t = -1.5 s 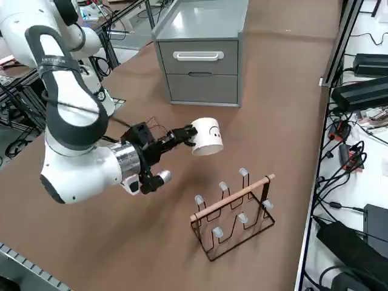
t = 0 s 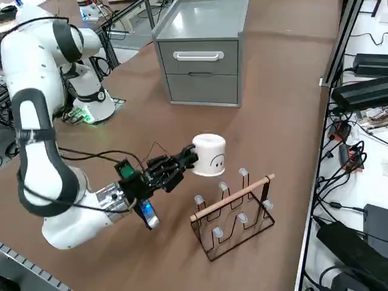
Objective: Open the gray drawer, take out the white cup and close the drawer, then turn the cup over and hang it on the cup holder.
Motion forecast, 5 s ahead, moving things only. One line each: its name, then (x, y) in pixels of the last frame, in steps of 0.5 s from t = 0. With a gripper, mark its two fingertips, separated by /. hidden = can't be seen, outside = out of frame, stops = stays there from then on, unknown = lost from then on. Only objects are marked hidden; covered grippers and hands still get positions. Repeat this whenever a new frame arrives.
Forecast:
white cup with smiley face: (208, 155) (209, 161) (211, 166) (213, 169) (215, 168) (216, 169) (219, 171) (222, 174) (223, 183) (224, 192) (224, 192)
gripper: (192, 152)/(195, 155) (190, 157)/(193, 161) (194, 165)/(197, 170) (195, 170)/(198, 175) (198, 165)/(201, 170) (198, 168)/(200, 173) (202, 170)/(205, 175) (205, 171)/(207, 175) (206, 174)/(209, 179) (205, 173)/(210, 183) (197, 168)/(208, 189)

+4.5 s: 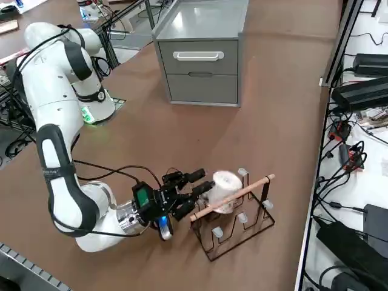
gripper: (205, 173)/(210, 183) (197, 168)/(208, 189) (183, 155)/(200, 164) (162, 146)/(184, 129) (159, 131)/(178, 100) (165, 91)/(182, 64) (179, 53)/(190, 32) (181, 28)/(193, 12) (170, 29)/(182, 13) stops

